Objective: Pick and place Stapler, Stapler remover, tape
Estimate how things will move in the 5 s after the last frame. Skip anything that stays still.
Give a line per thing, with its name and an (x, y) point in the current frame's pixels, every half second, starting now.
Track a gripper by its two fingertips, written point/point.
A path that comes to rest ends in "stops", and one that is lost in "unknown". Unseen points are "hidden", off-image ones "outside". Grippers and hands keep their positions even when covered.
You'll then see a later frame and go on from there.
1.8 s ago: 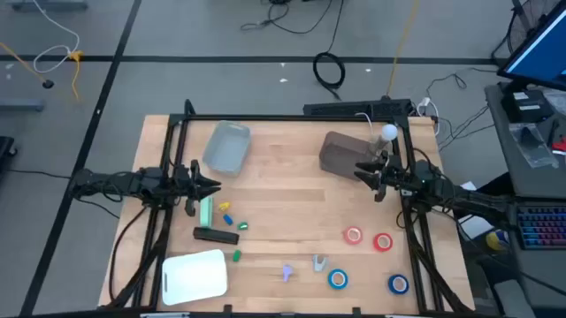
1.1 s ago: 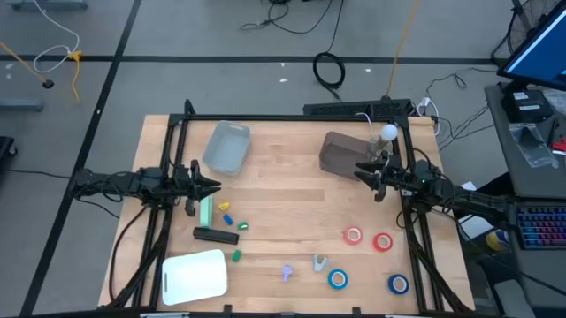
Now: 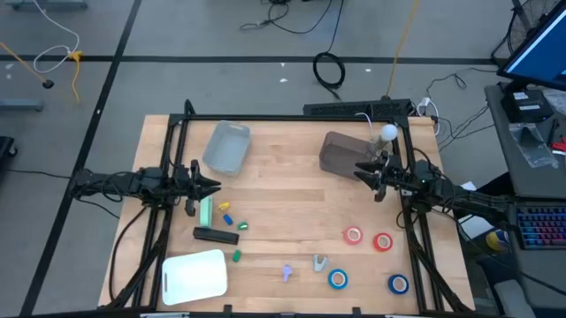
robot's left gripper: (222, 185)/(221, 189) (222, 185)/(221, 189) (222, 185)/(221, 189) (219, 179)/(219, 182) (215, 168)/(214, 171) (222, 171)/(222, 174) (227, 179)/(228, 182) stops
robot's right gripper: (351, 176)/(353, 169) (352, 176)/(353, 169) (352, 176)/(353, 169) (352, 175)/(353, 169) (352, 175)/(353, 169) (352, 175)/(353, 169) (365, 165)/(363, 160) (357, 182)/(354, 177) (369, 220)/(369, 218) (399, 247)/(402, 246) (405, 269)/(409, 268)

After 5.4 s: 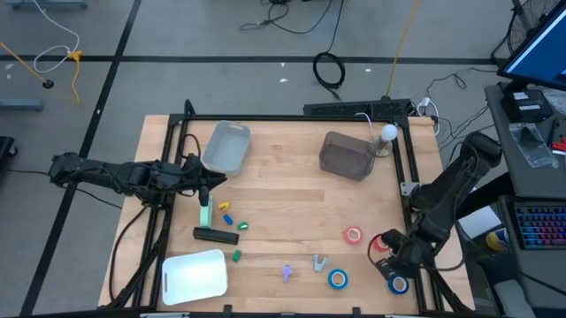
dark blue tape roll: (398, 284) (398, 284) (398, 284) hidden hidden hidden hidden hidden hidden (317, 226) (316, 224)
robot's left gripper: (226, 176)/(227, 179) (226, 176)/(228, 179) (226, 176)/(228, 179) (226, 176)/(228, 179) (226, 176)/(227, 179) (226, 176)/(228, 179) (226, 176)/(228, 179) (226, 175)/(228, 179) (231, 171)/(231, 174) (252, 181)/(252, 185) (284, 193)/(284, 199)
robot's right gripper: (398, 274)/(401, 273) (396, 280)/(400, 275) (394, 280)/(398, 269) (398, 282)/(400, 269) (399, 280)/(399, 267) (399, 277)/(399, 268) (403, 278)/(403, 276) (387, 286)/(387, 284) (340, 251)/(340, 250) (315, 225)/(315, 223) (312, 219)/(312, 218)

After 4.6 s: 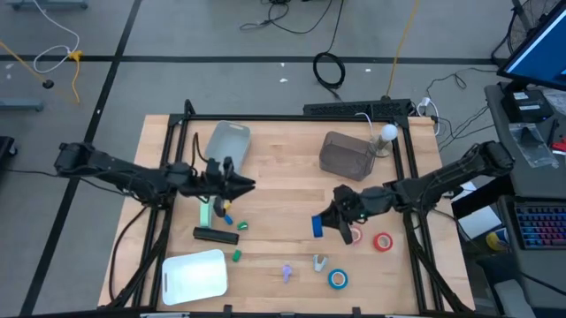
dark blue tape roll: (317, 226) (316, 223) (312, 214) (303, 206) (302, 205) (301, 201) (300, 200) (300, 201) (300, 201) (301, 201) (303, 205)
robot's left gripper: (256, 183)/(255, 187) (289, 194)/(289, 200) (298, 197)/(297, 203) (298, 194)/(297, 200) (297, 194)/(296, 200) (297, 190)/(296, 196) (296, 182)/(296, 188) (293, 183)/(293, 189) (296, 190)/(295, 195) (298, 191)/(297, 197) (303, 199)/(302, 205)
robot's right gripper: (314, 222)/(314, 220) (312, 219)/(312, 218) (309, 210)/(310, 209) (301, 206)/(301, 205) (299, 203)/(299, 203) stops

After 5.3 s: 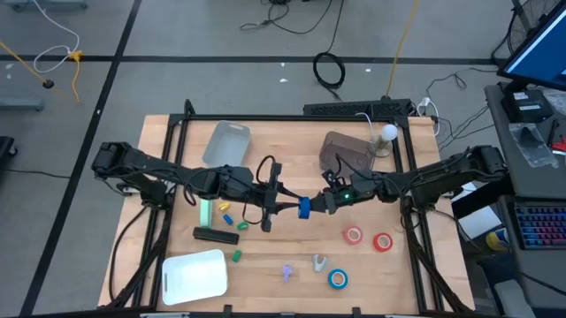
dark blue tape roll: (304, 208) (302, 205) (301, 202) (301, 200) (301, 198) (300, 196) (292, 192) (266, 179) hidden (226, 141) (229, 139)
robot's left gripper: (304, 200)/(303, 206) (300, 199)/(298, 205) (298, 199)/(297, 205) (299, 197)/(296, 210) (301, 189)/(300, 201) (302, 188)/(302, 194) (295, 185)/(295, 187) (255, 164)/(255, 165) (225, 131)/(226, 132) stops
robot's right gripper: (297, 201)/(297, 201) (297, 199)/(297, 199) (297, 199)/(297, 199) (297, 198)/(297, 198) (297, 196)/(297, 196) (297, 196)/(297, 196) (297, 198)/(298, 197) (297, 196)/(298, 195) (297, 196)/(298, 194) (305, 195)/(304, 187) (311, 193)/(310, 184)

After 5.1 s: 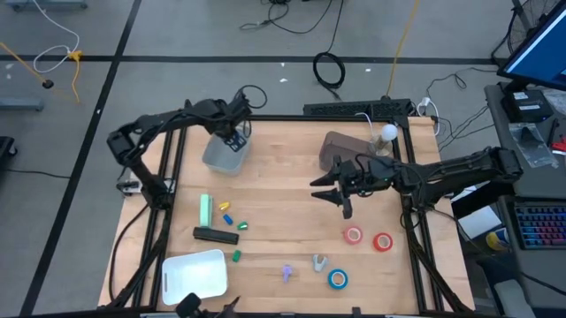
robot's left gripper: (225, 133)/(226, 134) (222, 134)/(223, 135) (224, 132)/(227, 135) (224, 132)/(227, 135) (221, 135)/(223, 138) (249, 138)/(251, 142) (263, 167)/(264, 172) (275, 179)/(275, 184) (262, 182)/(263, 187) stops
robot's right gripper: (311, 194)/(310, 185) (311, 194)/(310, 185) (311, 194)/(310, 185) (311, 194)/(310, 185) (311, 194)/(310, 185) (311, 193)/(310, 185) (313, 197)/(311, 190) (335, 216)/(334, 212) (374, 240)/(376, 239) (394, 233)/(395, 232) (383, 238)/(390, 236)

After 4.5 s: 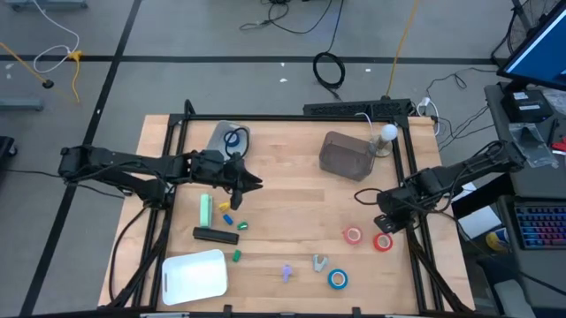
red tape roll: (383, 242) (383, 242) (383, 242) (383, 241) (382, 238) (361, 217) (341, 196) (322, 180) (305, 167) (304, 170) (304, 172)
robot's left gripper: (262, 181)/(263, 186) (262, 181)/(263, 186) (262, 181)/(263, 186) (262, 181)/(263, 186) (262, 181)/(263, 186) (262, 182)/(263, 186) (268, 174)/(268, 179) (274, 176)/(273, 181) (288, 177)/(288, 182) (292, 173)/(293, 179) (292, 175)/(293, 180)
robot's right gripper: (394, 233)/(395, 232) (383, 238)/(390, 236) (387, 241)/(398, 238) (384, 240)/(395, 239) (388, 239)/(391, 239) (352, 233)/(352, 234) (332, 201)/(332, 201) (318, 170)/(318, 169) (305, 162)/(305, 161) (303, 167)/(303, 166) (303, 168)/(303, 167)

